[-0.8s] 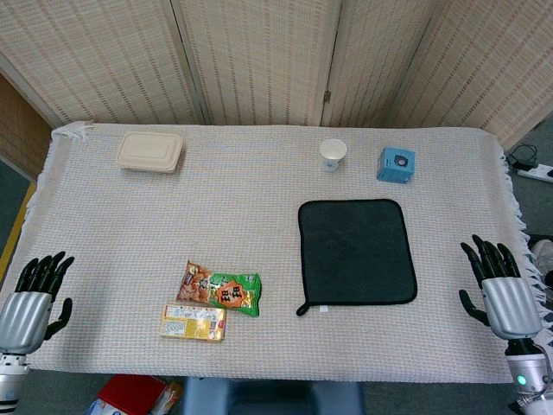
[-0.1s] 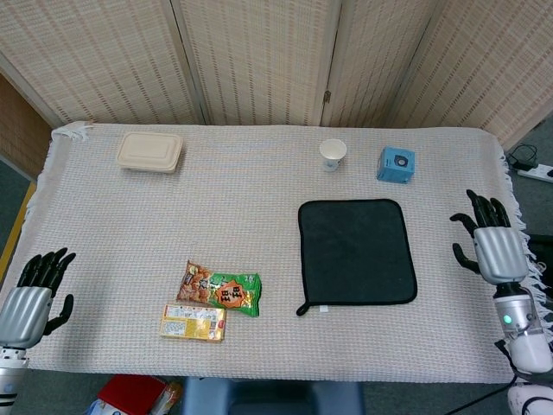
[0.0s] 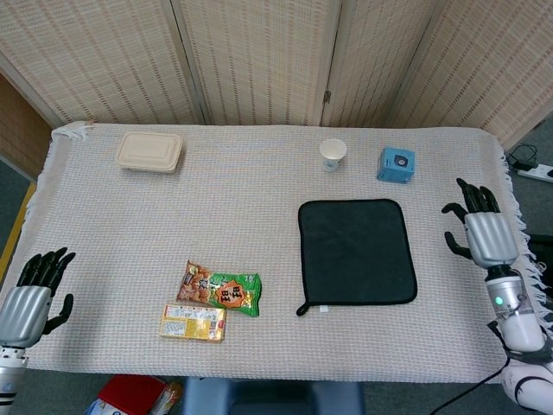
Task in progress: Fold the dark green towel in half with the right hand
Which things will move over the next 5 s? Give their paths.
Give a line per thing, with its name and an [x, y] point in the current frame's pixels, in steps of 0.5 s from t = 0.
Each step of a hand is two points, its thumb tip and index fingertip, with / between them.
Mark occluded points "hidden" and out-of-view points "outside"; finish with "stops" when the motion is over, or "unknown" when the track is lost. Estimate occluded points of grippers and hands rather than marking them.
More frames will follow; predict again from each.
dark green towel with yellow underside: [357, 252] [357, 252] [357, 252] [357, 252] [357, 252] [357, 252] [357, 252] [358, 261] [359, 270] [360, 276] [359, 278]
left robot hand: [70, 295]/[74, 253] [72, 294]/[72, 251] [62, 292]/[61, 249] [58, 290]/[55, 247] [56, 290]/[53, 246] [57, 290]/[54, 246] [57, 290]/[54, 246] [65, 293]/[63, 250] [70, 296]/[70, 253] stops
right robot hand: [448, 233]/[443, 211] [409, 199]/[404, 182] [372, 195]/[368, 187] [358, 200]/[352, 192] [353, 202]/[347, 196] [354, 203]/[349, 199] [353, 201]/[347, 197] [364, 231]/[358, 225] [372, 260]/[366, 253] [370, 285]/[364, 278] [365, 296]/[359, 289]

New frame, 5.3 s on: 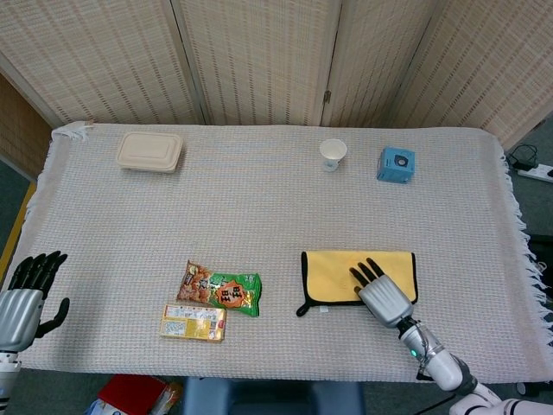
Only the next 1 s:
right robot hand: [363, 297]/[356, 290] [372, 306]/[352, 281] [410, 297]/[397, 259]

